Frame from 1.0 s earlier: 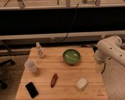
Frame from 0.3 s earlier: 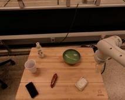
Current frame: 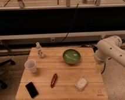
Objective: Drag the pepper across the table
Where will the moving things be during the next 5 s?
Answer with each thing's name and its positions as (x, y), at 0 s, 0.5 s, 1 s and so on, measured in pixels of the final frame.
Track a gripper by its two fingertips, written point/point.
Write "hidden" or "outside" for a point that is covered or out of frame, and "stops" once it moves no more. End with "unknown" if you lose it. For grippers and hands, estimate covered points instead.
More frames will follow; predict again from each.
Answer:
robot's right gripper: (97, 72)/(93, 58) (97, 72)/(93, 58) (90, 73)/(86, 59) (85, 74)/(80, 60) (74, 77)/(68, 63) (68, 82)/(61, 69) (64, 87)/(57, 74) (62, 88)/(53, 76) (63, 85)/(55, 74) (63, 83)/(54, 74) (62, 82)/(53, 73)

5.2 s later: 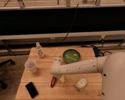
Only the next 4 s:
red pepper: (54, 81) (54, 81) (54, 81) (54, 81) (55, 81) (56, 82) (57, 81) (58, 79) (59, 78)
robot's right gripper: (62, 82)/(52, 74) (62, 81)/(53, 74) (63, 81)/(53, 74) (63, 82)/(53, 74) (62, 81)/(54, 75) (60, 78)/(58, 77) (60, 77)/(59, 76) (62, 75)/(61, 74) (63, 73)/(62, 73)

